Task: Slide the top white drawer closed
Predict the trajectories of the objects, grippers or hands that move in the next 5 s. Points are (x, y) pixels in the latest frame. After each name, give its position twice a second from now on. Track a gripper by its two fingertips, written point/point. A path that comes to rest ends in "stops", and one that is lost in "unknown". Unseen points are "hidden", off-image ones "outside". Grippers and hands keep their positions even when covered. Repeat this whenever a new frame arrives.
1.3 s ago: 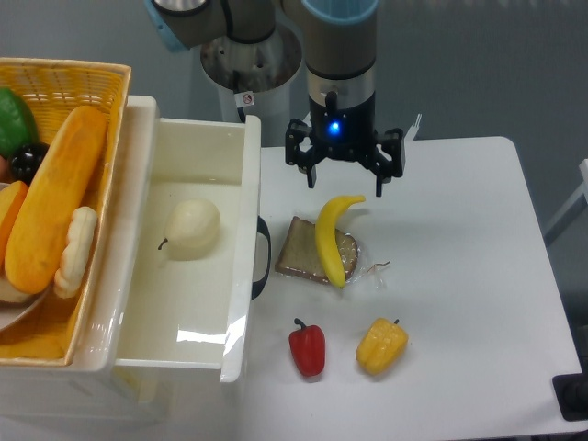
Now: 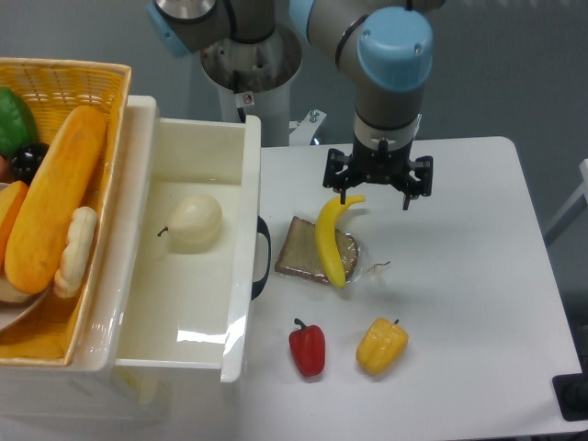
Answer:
white drawer with black handle: (191, 246) (191, 246) (191, 246) (191, 246) (189, 246) (183, 246) (163, 245) (135, 245) (115, 244) (104, 243) (96, 243)
pale pear: (194, 221) (188, 222) (190, 222) (190, 221) (191, 221) (184, 221) (166, 220) hidden hidden hidden hidden
gripper: (402, 204)/(345, 199) (397, 225)/(343, 225) (376, 248)/(325, 248) (358, 258)/(307, 255) (340, 264)/(289, 261) (330, 266)/(279, 262) (314, 267)/(262, 260) (291, 265)/(239, 256) (271, 269)/(217, 256) (260, 267)/(207, 254) (254, 266)/(200, 253)

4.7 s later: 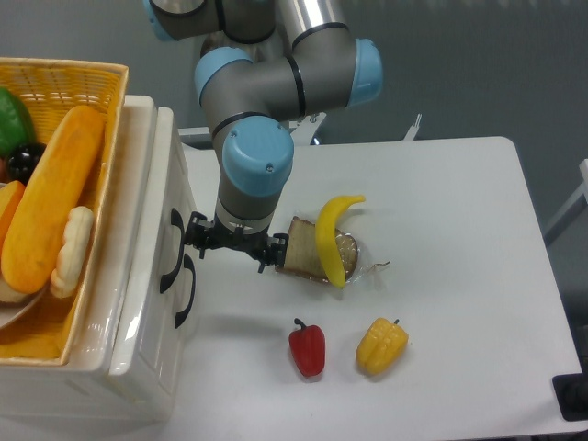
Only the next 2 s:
gripper: (260, 266)/(206, 254) (256, 266)/(202, 253) (353, 247)/(294, 244) (424, 183)/(364, 187) (483, 121)/(425, 122)

